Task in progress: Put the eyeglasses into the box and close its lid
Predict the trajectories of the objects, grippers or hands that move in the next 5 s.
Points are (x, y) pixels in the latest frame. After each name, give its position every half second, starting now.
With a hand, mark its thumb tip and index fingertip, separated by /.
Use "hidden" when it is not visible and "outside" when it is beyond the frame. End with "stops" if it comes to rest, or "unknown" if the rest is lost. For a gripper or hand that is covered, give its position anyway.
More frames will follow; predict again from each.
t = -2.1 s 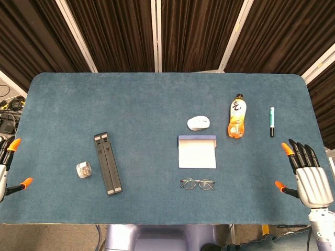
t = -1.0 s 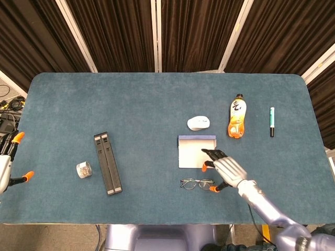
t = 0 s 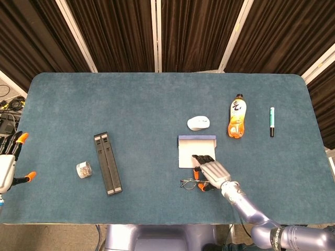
thin-framed eyeglasses: (197, 184) (197, 184) (198, 185) (196, 170) (197, 154) (197, 147) (196, 145) stops
right robot hand: (199, 185)/(197, 179) (198, 184)/(197, 180) (198, 183)/(197, 181) (196, 169)/(196, 167) (197, 153)/(196, 151) (196, 148)/(196, 144) (196, 148)/(192, 132) (195, 148)/(188, 121) (197, 145)/(191, 118) (195, 145)/(190, 117) (202, 160)/(194, 131)

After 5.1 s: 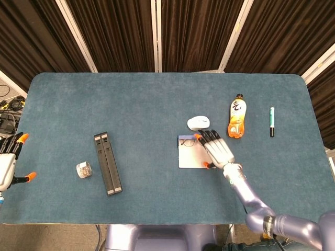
thin-framed eyeglasses: (197, 142) (197, 142) (197, 142) (197, 142) (197, 142) (197, 141) (197, 140) (196, 138) (193, 149) (194, 161) hidden
blue glasses box with white lining: (197, 152) (197, 152) (197, 152) (197, 152) (197, 151) (197, 151) (196, 148) (196, 145) (194, 151) (194, 160) (193, 163)
right robot hand: (204, 163)/(195, 134) (201, 170)/(191, 145) (199, 169)/(190, 146) (199, 169)/(190, 147) (198, 169)/(191, 153) (197, 168)/(192, 155) (197, 164)/(193, 153) (197, 158)/(193, 151) (199, 161)/(197, 155) (202, 167)/(198, 163) (199, 167)/(195, 164)

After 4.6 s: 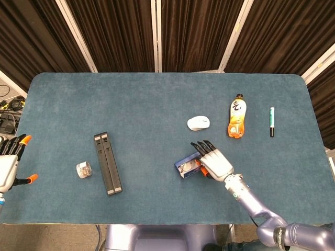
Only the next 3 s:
right robot hand: (202, 168)/(198, 165) (198, 166)/(194, 164) (194, 166)/(185, 153) (191, 170)/(177, 145) (196, 175)/(178, 148) (197, 175)/(182, 155) (196, 174)/(183, 159)

